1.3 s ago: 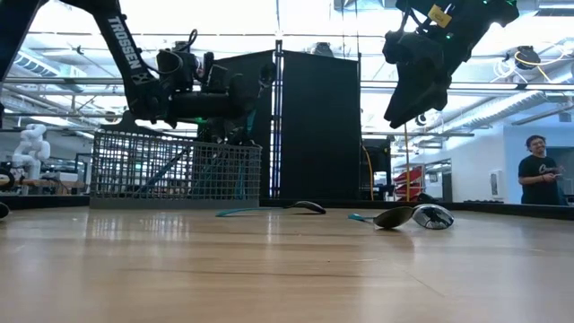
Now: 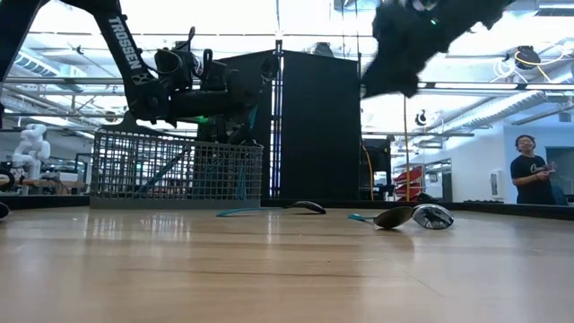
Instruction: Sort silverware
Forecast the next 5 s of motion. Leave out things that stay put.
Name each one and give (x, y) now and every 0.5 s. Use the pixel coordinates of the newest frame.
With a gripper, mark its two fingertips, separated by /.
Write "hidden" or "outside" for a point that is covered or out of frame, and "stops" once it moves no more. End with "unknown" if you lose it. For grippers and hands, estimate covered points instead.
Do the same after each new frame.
teal-handled spoon: (260, 92) (261, 87) (262, 82) (264, 77) (263, 77) (262, 76) (264, 74) (265, 73) (267, 73) (269, 77) (279, 69)
robot's left gripper: (267, 96)/(267, 96) (266, 90)/(266, 90) (270, 83)/(270, 83) (272, 82)/(272, 82) (272, 82)/(272, 82) (269, 80)/(269, 80) (272, 78)/(272, 78) (273, 78)/(273, 78) (276, 76)/(276, 76) (279, 83)/(279, 82) (255, 77)/(254, 70)
robot's right gripper: (355, 90)/(359, 99) (319, 50)/(320, 60) (305, 37)/(306, 45) (277, 43)/(276, 49) (274, 45)/(275, 51) (287, 54)/(288, 62) (281, 48)/(283, 51) (275, 30)/(278, 34) (274, 38)/(276, 39) (274, 45)/(274, 45) (288, 34)/(288, 34)

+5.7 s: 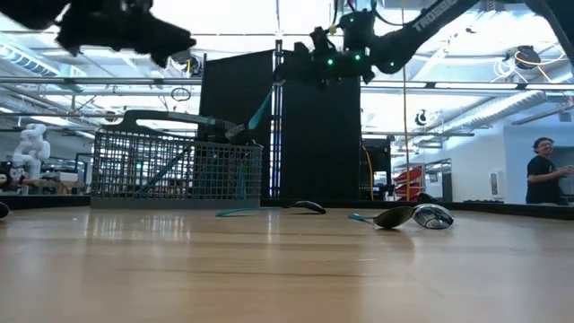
teal-handled spoon: (272, 91) (265, 118) (258, 141) (253, 154) (247, 164) stops
robot's left gripper: (195, 42)/(190, 34) (180, 56)/(176, 47) (180, 59)/(177, 50) (181, 62)/(177, 52) (181, 58)/(177, 49) (178, 50)/(172, 41) (168, 38)/(156, 27) (150, 14)/outside (143, 21)/(121, 5) (143, 40)/(121, 24) (139, 37)/(115, 20)
robot's right gripper: (279, 73)/(279, 73) (278, 83)/(278, 83) (268, 103)/(268, 103) (259, 106)/(263, 107) (273, 64)/(279, 69) (257, 45)/(260, 58) outside/(343, 14) outside outside outside outside

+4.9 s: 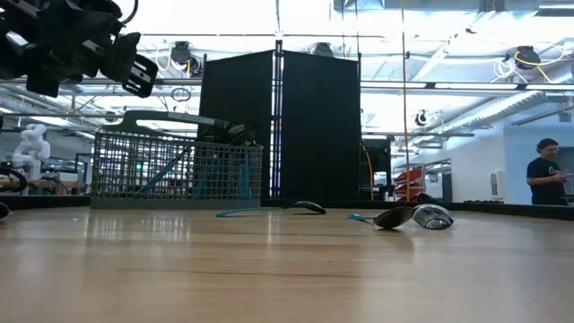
teal-handled spoon: hidden (498, 95) (324, 57) (252, 30) (241, 26) (242, 26) (243, 29) (243, 33) (232, 33) (227, 44) (246, 79)
robot's left gripper: (135, 35)/(110, 18) (147, 39)/(125, 23) (117, 1)/outside (178, 15)/(165, 36) (242, 35)/(234, 62) (258, 26)/(252, 55) (247, 40)/(246, 42) (246, 46)/(246, 46) (244, 26)/(244, 26) (231, 32)/(231, 32) (247, 72)/(247, 72)
robot's right gripper: outside outside (295, 39)/(295, 39) (253, 37)/(253, 37) (242, 31)/(242, 31) (240, 28)/(240, 29) (241, 30)/(241, 31) (250, 16)/(263, 46) (346, 66)/(359, 76) (340, 85)/(354, 97) (324, 128)/(337, 135)

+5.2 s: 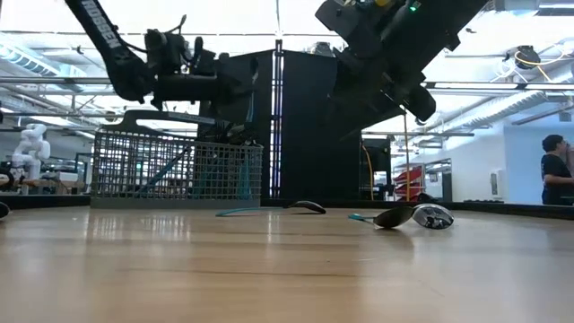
teal-handled spoon: (253, 92) (255, 99) (256, 102) (252, 101) (248, 99) (248, 99) (248, 100) (256, 104) (253, 102) stops
robot's left gripper: (255, 88)/(255, 88) (259, 97)/(259, 97) (259, 97)/(259, 97) (259, 101)/(259, 101) (253, 99)/(253, 99) (253, 103)/(254, 103) (251, 97)/(251, 97) (262, 102)/(262, 102) (258, 106)/(258, 106) (257, 114)/(257, 114) (258, 103)/(258, 103)
robot's right gripper: (322, 127)/(335, 134) (323, 124)/(336, 132) (320, 122)/(333, 130) (320, 121)/(333, 129) (316, 118)/(328, 126) (301, 103)/(314, 113) (302, 103)/(313, 112) (289, 93)/(301, 103) (290, 87)/(301, 99) stops

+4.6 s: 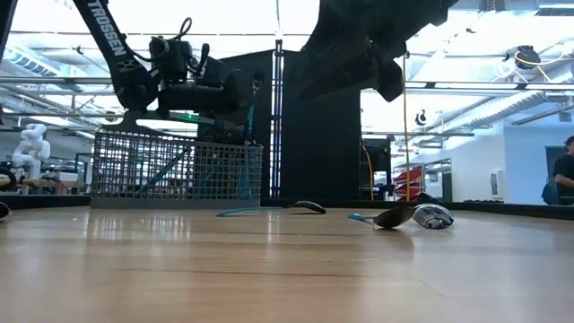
teal-handled spoon: (253, 102) (257, 98) (262, 101) (253, 104) (248, 105) (252, 107) (252, 132) (248, 159) stops
robot's left gripper: (257, 114)/(257, 114) (259, 102)/(259, 102) (267, 86)/(267, 86) (261, 102)/(261, 102) (252, 103)/(252, 103) (258, 107)/(258, 107) (261, 107)/(261, 107) (258, 109)/(261, 108) (252, 82)/(255, 81) (240, 23)/(239, 18) (166, 25)/(153, 16)
robot's right gripper: (288, 84)/(299, 97) (288, 87)/(299, 98) (288, 87)/(299, 98) (289, 87)/(299, 98) (281, 84)/(291, 95) (267, 76)/(277, 86) (256, 70)/(266, 80) (256, 70)/(266, 80) (255, 69)/(265, 80) (256, 69)/(265, 81) (283, 90)/(293, 108)

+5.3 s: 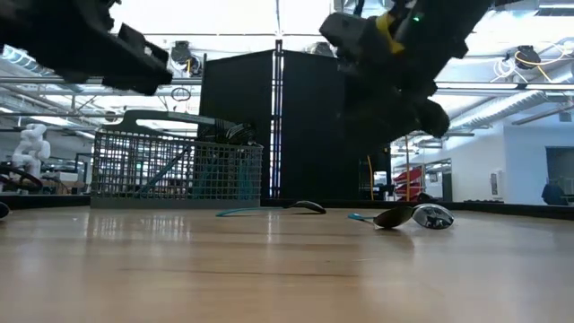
teal-handled spoon: (1, 210) (1, 210) (1, 210) (1, 208) hidden (126, 47) (197, 46) (255, 51) (262, 71) (264, 74) (248, 98)
robot's left gripper: (165, 73)/(152, 68) outside outside outside outside (181, 62)/(181, 62) (214, 66)/(214, 66) (257, 56)/(257, 56) (266, 65)/(266, 65) (269, 65)/(269, 65) (242, 96)/(242, 96)
robot's right gripper: (334, 148)/(348, 157) (335, 137)/(349, 146) (334, 133)/(347, 143) (331, 131)/(345, 141) (330, 130)/(344, 140) (330, 129)/(343, 140) (329, 124)/(342, 133) (333, 118)/(345, 122) (335, 138)/(346, 138) (373, 159)/(381, 154) (379, 159)/(385, 152)

